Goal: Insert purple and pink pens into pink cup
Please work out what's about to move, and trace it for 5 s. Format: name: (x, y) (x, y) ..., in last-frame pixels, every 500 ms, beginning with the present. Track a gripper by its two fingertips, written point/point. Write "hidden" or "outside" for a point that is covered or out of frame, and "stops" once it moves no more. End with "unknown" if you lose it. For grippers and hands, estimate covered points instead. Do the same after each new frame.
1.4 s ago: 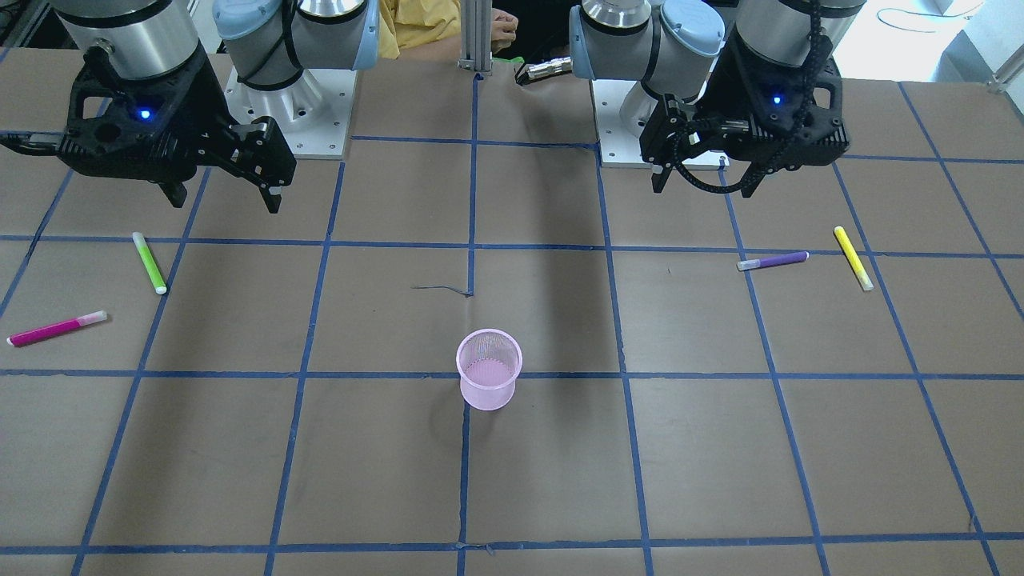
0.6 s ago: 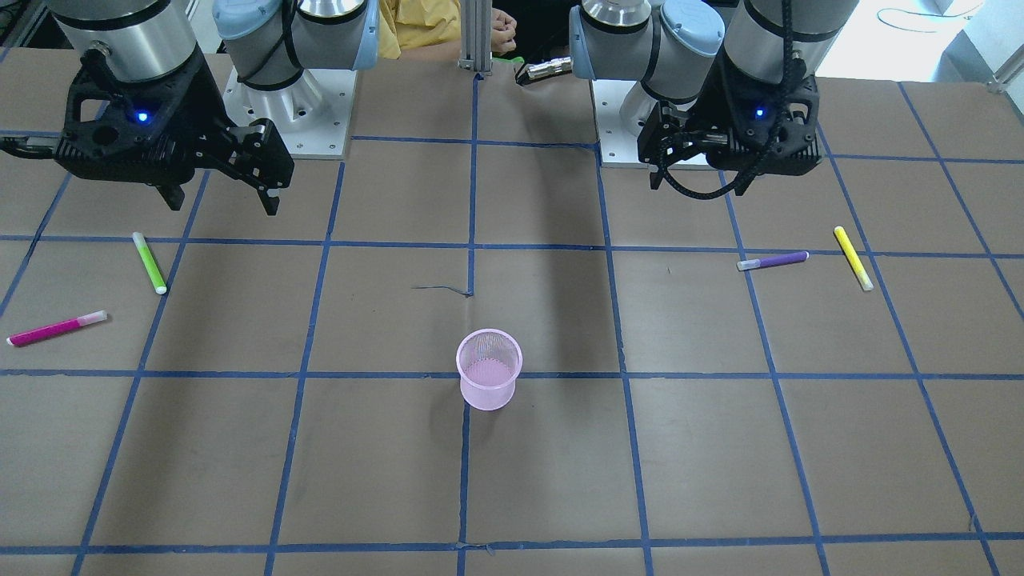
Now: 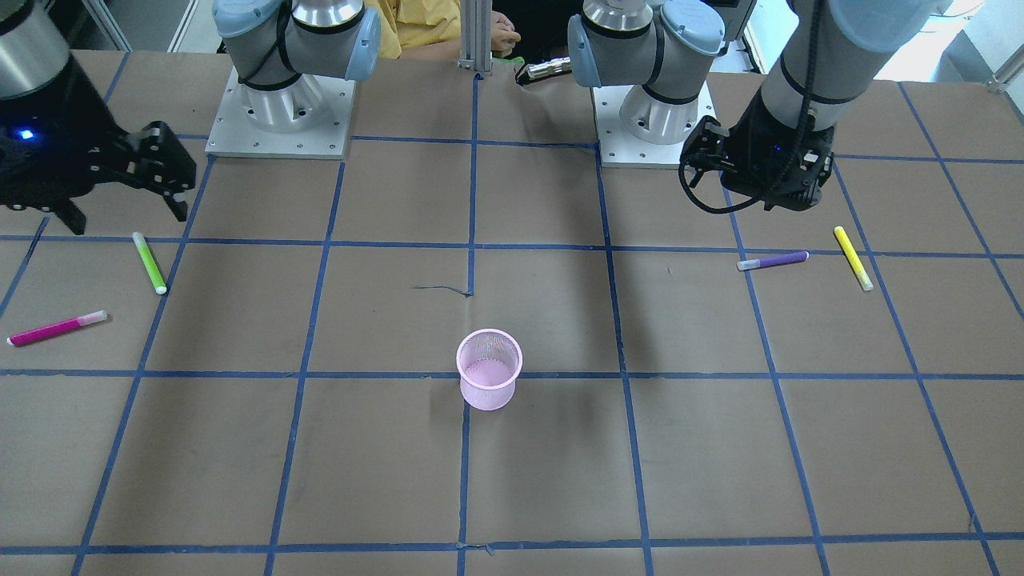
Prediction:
pink pen: (58, 328) (58, 328) (58, 328) (58, 328) (58, 328) (58, 328) (59, 329) (60, 329) (55, 324) (45, 313) (42, 303)
purple pen: (773, 261) (773, 261) (773, 261) (773, 261) (773, 261) (773, 261) (773, 261) (773, 261) (782, 263) (800, 268) (817, 272)
robot's left gripper: (759, 204)/(691, 184) (801, 218)/(749, 184) (826, 242)/(789, 201) (830, 262)/(798, 221) (818, 278)/(790, 237) (804, 274)/(781, 236) (795, 270)/(778, 240) (792, 266)/(781, 248) (792, 265)/(785, 254) (801, 264)/(796, 257) (834, 266)/(828, 258)
robot's right gripper: (184, 216)/(89, 227) (58, 208)/outside outside outside outside (16, 316)/(10, 363) (31, 313)/(28, 359) (38, 322)/(36, 353) (38, 334)/(37, 343) outside outside

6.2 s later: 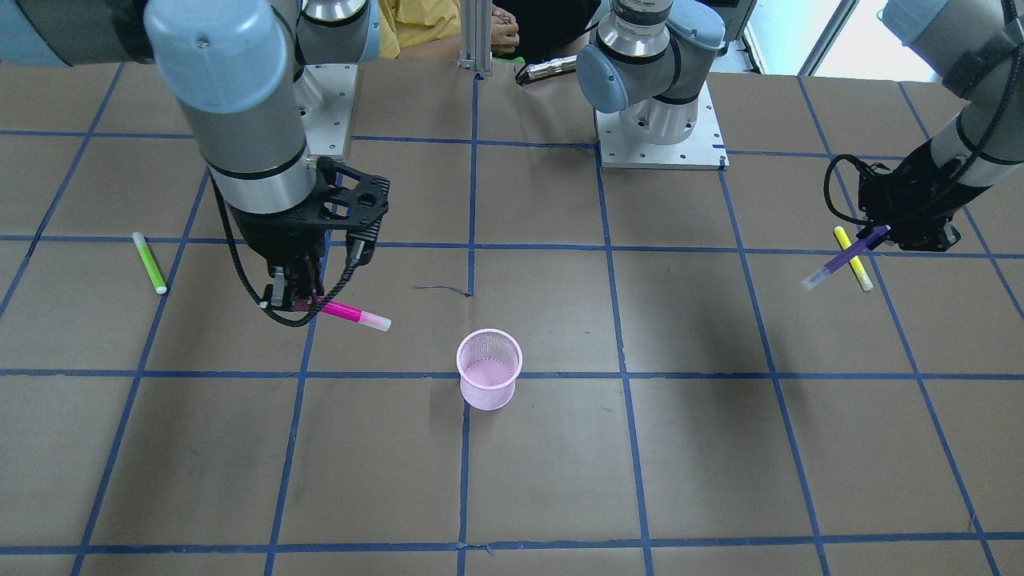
pink pen: (346, 312) (396, 326) (447, 339) (458, 346) (459, 352) (465, 357) (485, 364) stops
purple pen: (845, 258) (829, 258) (813, 258) (807, 256) (804, 254) (801, 253) (800, 253) (779, 254) (689, 245) (635, 251) (583, 257)
robot's left gripper: (869, 246)/(860, 238) (857, 244)/(848, 236) (847, 242)/(838, 234) (836, 238)/(827, 230) (834, 237)/(825, 229) (834, 234)/(825, 226) (834, 234)/(824, 226) (819, 235)/(810, 227) (726, 220)/(716, 213) (659, 220)/(651, 213) (614, 235)/(606, 227)
robot's right gripper: (315, 295)/(311, 307) (398, 314)/(394, 325) (448, 329)/(445, 339) (446, 334)/(443, 344) (447, 339)/(445, 349) (449, 345)/(446, 355) (455, 330)/(443, 369) (445, 311)/(407, 366) (384, 256)/(303, 289) (317, 207)/(235, 221) (313, 221)/(228, 228)

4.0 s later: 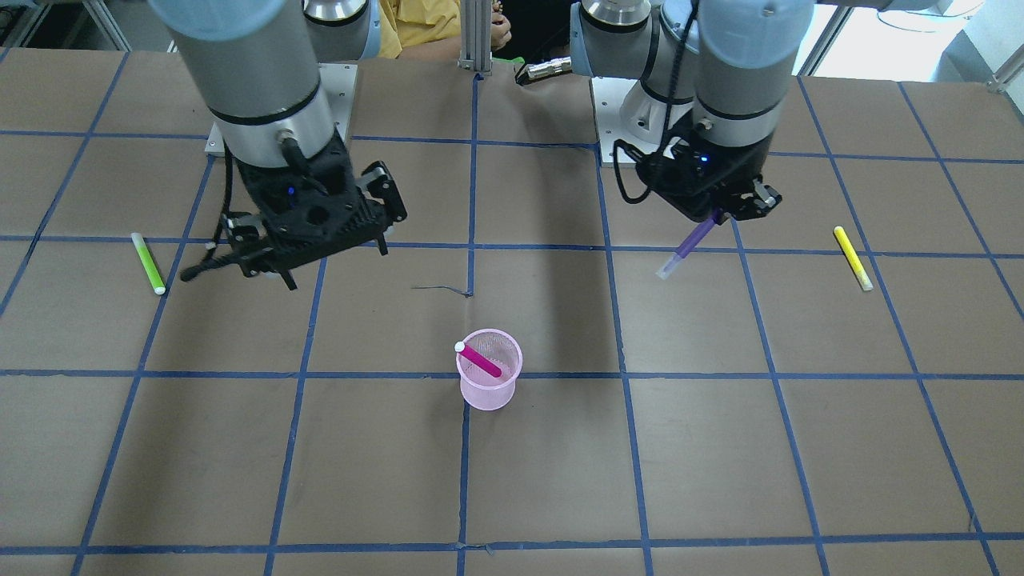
purple pen: (688, 245) (634, 251) (583, 257) (572, 254) (563, 254) (556, 256) (547, 260) (532, 271) (521, 283) (515, 295) (509, 306)
robot's left gripper: (724, 220)/(715, 213) (658, 220)/(650, 213) (614, 235)/(606, 227) (592, 238)/(587, 230) (585, 241)/(581, 234) (572, 241)/(571, 234) (563, 244)/(564, 238) (542, 256)/(545, 251) (530, 266)/(533, 260) (518, 287)/(521, 281) (516, 294)/(519, 288)
robot's right gripper: (382, 255)/(301, 288) (317, 207)/(235, 220) (312, 221)/(227, 228) stops

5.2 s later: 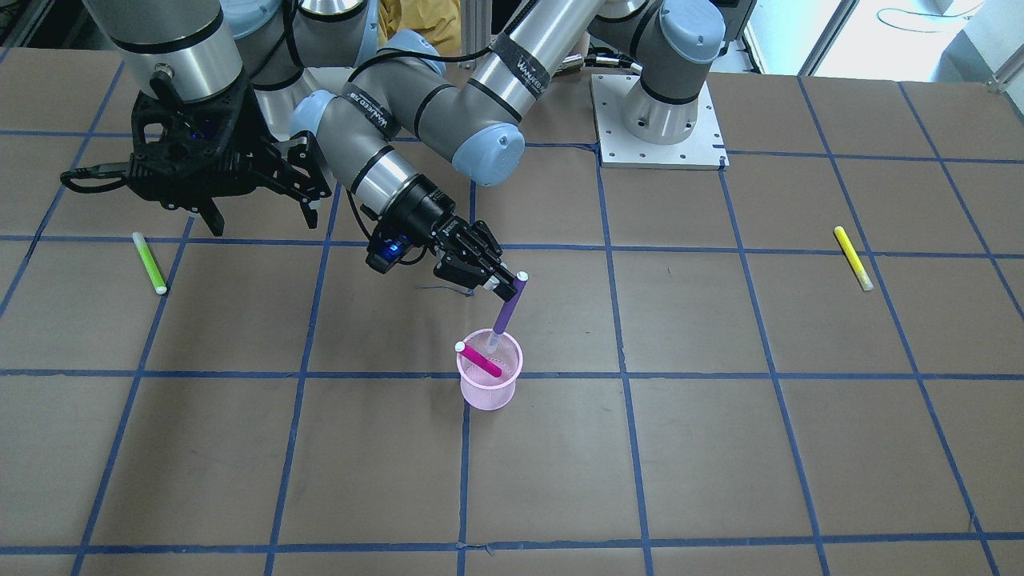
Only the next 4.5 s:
purple pen: (506, 312) (502, 332) (499, 352) (498, 362) stops
robot's left gripper: (514, 298)/(518, 292) (511, 303)/(517, 294) (510, 308)/(521, 285) (561, 301)/(564, 274) (645, 284)/(637, 256) (729, 269)/(698, 244) (749, 270)/(700, 246) (743, 244)/(679, 226) (736, 229)/(667, 220) (732, 211)/(660, 199)
robot's right gripper: (311, 224)/(225, 230) (311, 224)/(225, 231) (313, 225)/(227, 231) (317, 225)/(232, 232) (328, 232)/(245, 239) (341, 242)/(260, 248) (340, 242)/(259, 248) (330, 242)/(248, 247) stops

